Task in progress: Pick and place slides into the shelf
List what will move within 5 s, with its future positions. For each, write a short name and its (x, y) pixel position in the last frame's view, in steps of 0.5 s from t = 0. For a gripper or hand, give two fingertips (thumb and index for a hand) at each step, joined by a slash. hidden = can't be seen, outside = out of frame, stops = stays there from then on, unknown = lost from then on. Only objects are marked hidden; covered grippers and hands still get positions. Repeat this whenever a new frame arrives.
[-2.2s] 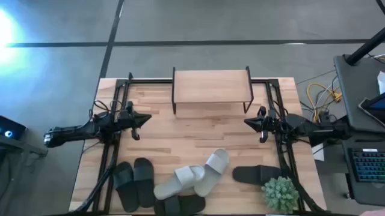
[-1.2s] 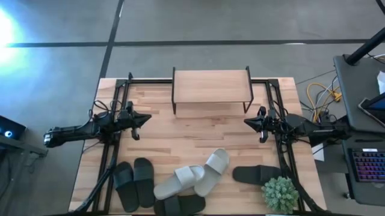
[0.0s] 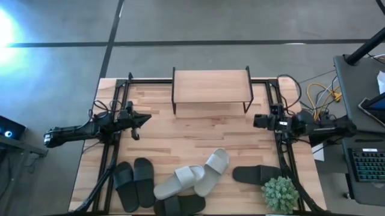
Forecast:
robot's left gripper: (152, 117)/(152, 117) (152, 117)/(152, 117) (148, 113)/(148, 113) (141, 107)/(141, 107) (145, 108)/(145, 108) (152, 117)/(152, 117) (153, 135)/(153, 135) (155, 138)/(155, 138) stops
robot's right gripper: (254, 118)/(254, 118) (216, 104)/(216, 104) (189, 111)/(189, 111) (178, 124)/(178, 124) (210, 139)/(213, 135) (212, 159)/(217, 154) (205, 176)/(211, 172) (213, 185)/(219, 181) (210, 179)/(215, 174) (212, 173)/(215, 168) (210, 168)/(213, 162)

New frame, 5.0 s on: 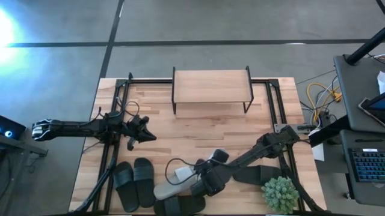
white slide sandal: (212, 172) (211, 172) (211, 172) (210, 171) (210, 169) (208, 164) (205, 132) (211, 99) (220, 83) (221, 80) (231, 80)
white slide sandal: (179, 182) (179, 182) (179, 182) (179, 182) (179, 182) (176, 181) (172, 176) (170, 173) stops
robot's left gripper: (157, 139)/(157, 139) (157, 139)/(157, 139) (157, 139)/(157, 139) (157, 138)/(157, 138) (158, 137)/(158, 137) (158, 137)/(158, 137) (159, 137)/(159, 137) (159, 137)/(159, 137) (162, 126)/(162, 126) (165, 120)/(165, 120) (167, 118)/(167, 118)
robot's right gripper: (210, 168)/(213, 162) (212, 170)/(215, 164) (216, 167)/(219, 161) (216, 167)/(219, 161) (216, 160)/(218, 158) (212, 154)/(212, 153) (205, 126)/(205, 126) (221, 80)/(222, 80) (220, 73)/(220, 73) (218, 68)/(219, 67) (234, 69)/(234, 69)

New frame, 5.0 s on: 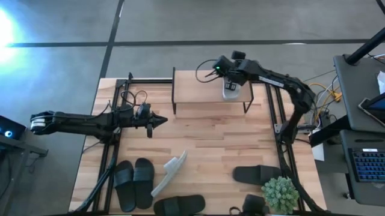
white slide sandal: (231, 80) (237, 84) (238, 84) stops
hand on the right: outside outside outside (271, 213)/(280, 209) (277, 212)/(286, 203) outside outside outside outside outside outside
robot's left gripper: (167, 118)/(167, 118) (168, 120)/(168, 120) (171, 120)/(171, 120) (171, 116)/(171, 116) (171, 116)/(171, 116) (171, 116)/(171, 116) (171, 116)/(171, 116) (173, 128)/(173, 128) (165, 148)/(165, 148) (159, 159)/(159, 159) (158, 166)/(157, 171)
robot's right gripper: (233, 70)/(233, 70) (237, 73)/(237, 73) (237, 72)/(237, 71) (238, 73)/(238, 73) (238, 74)/(239, 71) (243, 76)/(245, 71) (235, 92)/(238, 86) (223, 129)/(226, 126) (226, 154)/(229, 150) (227, 155)/(231, 153) (230, 157)/(235, 155)

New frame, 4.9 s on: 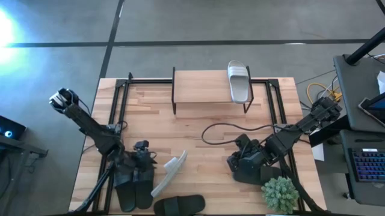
white slide sandal: (170, 173) (170, 173) (178, 154) (186, 133) (197, 101) (205, 85) (209, 85) (211, 84) (211, 84) (214, 84) (218, 84)
hand on the left: outside outside outside outside outside outside outside outside (177, 214)/(179, 210) (181, 215)/(183, 211) (187, 215)/(190, 212)
robot's left gripper: (157, 165)/(157, 169) (162, 164)/(163, 170) (173, 157)/(174, 161) (184, 135)/(184, 135) (194, 81)/(194, 81) (208, 71)/(208, 71) (209, 67)/(212, 73) (199, 65)/(203, 75) (195, 77)/(196, 78) (199, 86)/(199, 86) (208, 86)/(208, 86)
robot's right gripper: (230, 157)/(234, 155) (231, 157)/(235, 154) (231, 156)/(235, 154) (244, 142)/(248, 140) (244, 116)/(246, 115) (254, 98)/(256, 97) (253, 98)/(255, 97) (252, 100)/(254, 99) stops

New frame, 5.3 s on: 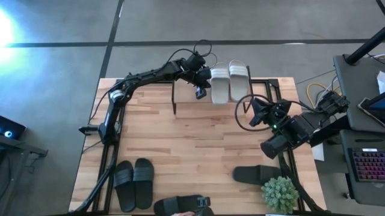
hand on the left: (191, 215)/(194, 213) (194, 215)/(196, 215) (187, 215)/(189, 211) (180, 214)/(183, 209) outside outside outside outside outside outside outside
robot's left gripper: (209, 85)/(209, 85) (211, 88)/(211, 88) (205, 85)/(205, 86) (202, 80)/(202, 80) (204, 91)/(204, 91) (214, 112)/(213, 112) (222, 108)/(222, 109) (226, 109)/(226, 109) (225, 101)/(225, 102) (219, 101)/(219, 101) (200, 67)/(201, 68)
robot's right gripper: (252, 99)/(255, 98) (251, 99)/(254, 98) (250, 102)/(253, 101) (245, 115)/(247, 116) (240, 104)/(240, 104) (241, 100)/(241, 100) (242, 101)/(242, 101) (243, 99)/(243, 99) (243, 99)/(243, 99) (245, 98)/(245, 98) (247, 95)/(247, 95)

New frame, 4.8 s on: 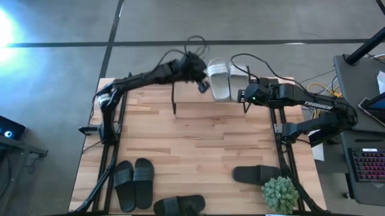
black slide sandal: (258, 175) (258, 175) (258, 175) (258, 175) (258, 175) (258, 175) (258, 175) (258, 175) (258, 175) (253, 171) (246, 165)
robot's left gripper: (205, 73)/(206, 74) (205, 70)/(205, 71) (210, 71)/(210, 71) (197, 79)/(197, 80) (182, 91)/(182, 91) (175, 116)/(175, 116) (173, 132)/(173, 132) (165, 135)/(165, 136) stops
robot's right gripper: (248, 95)/(248, 95) (247, 96)/(247, 96) (247, 96)/(247, 96) (241, 97)/(241, 97) (233, 119)/(234, 118) (246, 151)/(252, 147) (259, 167)/(266, 163) (255, 173)/(262, 170) (259, 170)/(266, 168) (265, 171)/(269, 169) (262, 166)/(262, 165)

